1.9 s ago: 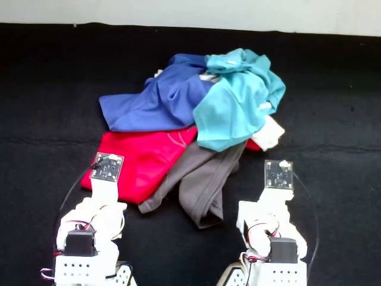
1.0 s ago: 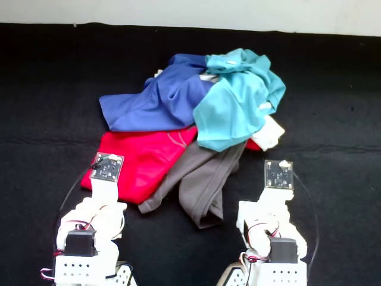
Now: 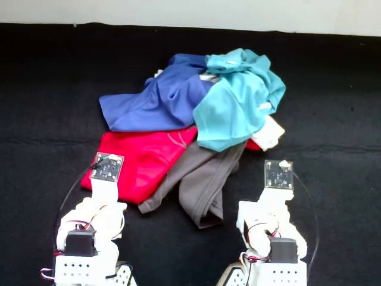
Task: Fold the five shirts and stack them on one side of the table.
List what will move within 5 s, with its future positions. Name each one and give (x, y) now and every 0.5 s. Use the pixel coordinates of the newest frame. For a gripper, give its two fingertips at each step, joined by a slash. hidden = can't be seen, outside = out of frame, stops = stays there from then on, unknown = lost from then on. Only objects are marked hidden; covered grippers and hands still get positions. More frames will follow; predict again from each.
turquoise shirt: (238, 99) (238, 99) (238, 99) (238, 99) (238, 99) (238, 99) (238, 99) (237, 100) (192, 95) (106, 100) (69, 106)
blue shirt: (164, 98) (164, 98) (164, 98) (164, 98) (164, 98) (164, 98) (164, 98) (163, 99) (122, 95) (43, 93) (8, 94)
red shirt: (150, 156) (150, 156) (150, 156) (150, 156) (150, 156) (150, 156) (150, 156) (149, 157) (106, 144) (36, 153) (8, 165)
grey shirt: (199, 170) (199, 170) (199, 170) (199, 170) (199, 170) (199, 170) (199, 170) (199, 170) (177, 170) (129, 171) (106, 172)
white shirt: (232, 113) (232, 113) (232, 113) (232, 113) (232, 113) (232, 113) (232, 113) (232, 114) (206, 121) (128, 133) (86, 137)
left gripper: (109, 192)/(115, 192) (109, 192)/(115, 192) (109, 192)/(115, 192) (107, 191)/(113, 191) (95, 185)/(101, 185) (111, 161)/(129, 162) (135, 133)/(167, 136) (158, 130)/(193, 134) (102, 119)/(120, 120) outside outside

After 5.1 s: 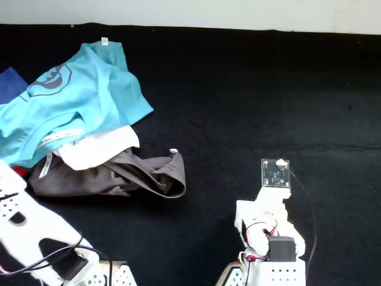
turquoise shirt: (69, 106) (69, 106) (68, 107) (55, 101) (42, 121) (42, 122) (42, 122) (44, 122) (77, 125) (142, 144) (176, 157)
red shirt: (8, 166) (8, 168) (6, 176) (3, 175) hidden hidden hidden hidden hidden (39, 155) hidden
grey shirt: (106, 172) (106, 172) (104, 170) (65, 172) (40, 191) stops
white shirt: (86, 137) (86, 137) (85, 137) (43, 134) (30, 152) (30, 152) (30, 152) (30, 152) (33, 149) (35, 147) (35, 147)
left gripper: outside (25, 104)/(62, 98) (71, 148)/(106, 146) (6, 136)/(14, 133) outside (18, 125)/(51, 121) (0, 134)/(27, 126) (12, 150)/(38, 148) (111, 123)/(123, 124) (149, 106)/(173, 111) (93, 139)/(131, 145)
right gripper: (263, 192)/(269, 192) (263, 192)/(269, 192) (263, 192)/(269, 192) (249, 185)/(259, 184) (232, 155)/(256, 149) (242, 145)/(273, 138) (251, 135)/(286, 128) (251, 135)/(286, 128) (266, 148)/(283, 146) (279, 156)/(288, 155) (266, 158)/(275, 157)

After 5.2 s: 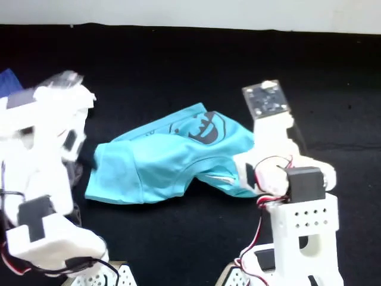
turquoise shirt: (177, 158) (177, 158) (177, 158) (177, 158) (182, 156) (188, 153) (221, 160) (261, 170) (278, 178) (280, 185) (274, 157)
grey shirt: (39, 191) (25, 194) (17, 202) (17, 205) stops
white shirt: (36, 147) (43, 131) (43, 138) stops
left gripper: (57, 164)/(96, 169) outside outside outside outside outside outside (89, 149)/(127, 151) (140, 148)/(171, 153) (224, 147)/(245, 155) (210, 120)/(225, 126)
right gripper: (255, 159)/(264, 156) (232, 167)/(242, 163) (157, 195)/(168, 181) (96, 207)/(107, 184) (96, 179)/(104, 163) (110, 143)/(116, 136) (195, 150)/(201, 146) (298, 167)/(305, 165) (339, 182)/(346, 181) (337, 195)/(344, 195) (350, 164)/(356, 164)

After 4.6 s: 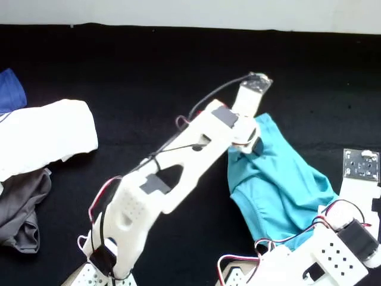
turquoise shirt: (280, 186) (272, 149) (265, 113) (235, 126) (213, 151) (210, 155) (210, 155) (210, 155) (215, 152) (224, 148) (236, 159)
left gripper: (241, 147)/(260, 155) (203, 113)/(217, 119) (164, 79)/(174, 83) (144, 100)/(152, 102) (138, 117)/(157, 119) outside outside outside outside (21, 164)/(57, 159) (55, 161)/(91, 158)
right gripper: (337, 198)/(344, 198) (353, 156)/(359, 156) (369, 113)/(375, 114) (332, 105)/(339, 105) (287, 115)/(304, 112) (238, 136)/(259, 129) (172, 168)/(189, 153) (107, 199)/(119, 176) (125, 163)/(130, 157) (181, 145)/(187, 141) (267, 167)/(274, 164)

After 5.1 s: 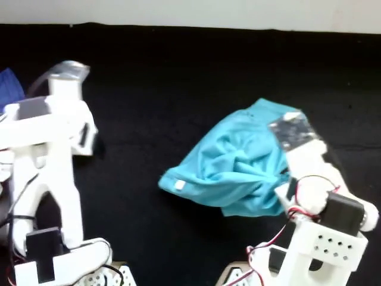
turquoise shirt: (239, 163) (246, 165) (247, 166) (248, 167) (241, 162) (218, 154) (205, 157) (204, 168) stops
left gripper: (67, 160)/(102, 158) (144, 176)/(168, 184) (172, 181)/(190, 192) (188, 194)/(195, 199) (169, 172)/(175, 175) (116, 147)/(122, 149) (83, 152)/(96, 154) (76, 173)/(99, 178) (77, 186)/(101, 194) (79, 194)/(104, 203) (86, 195)/(103, 202)
right gripper: (286, 175)/(292, 172) (304, 178)/(311, 176) (306, 182)/(313, 180) (306, 183)/(313, 181) (299, 173)/(314, 172) (255, 165)/(275, 159) (221, 182)/(242, 171) (210, 214)/(231, 200) (222, 211)/(240, 199) (235, 201)/(247, 195) (249, 172)/(256, 169)

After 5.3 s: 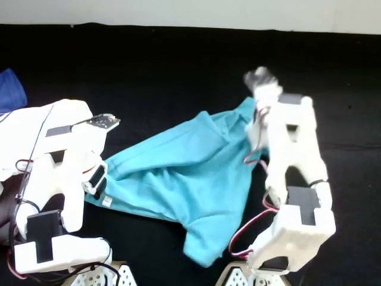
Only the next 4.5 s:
turquoise shirt: (200, 173) (204, 150) (202, 151) (202, 152) (202, 152) (202, 150) (201, 148) (202, 149) (204, 149) (207, 155)
left gripper: (91, 196)/(97, 199) (95, 191)/(102, 194) (88, 186)/(109, 193) (90, 191)/(119, 200) (102, 190)/(117, 195) (104, 177)/(111, 180) (98, 167)/(104, 169) (95, 167)/(102, 169) (95, 170)/(102, 172) (98, 181)/(105, 184)
right gripper: (259, 142)/(266, 139) (288, 95)/(295, 94) (275, 106)/(299, 104) (261, 145)/(287, 141) (240, 192)/(264, 183) (222, 218)/(243, 204) (228, 214)/(240, 206) (245, 205)/(252, 202) (264, 200)/(271, 198) (270, 213)/(289, 208)

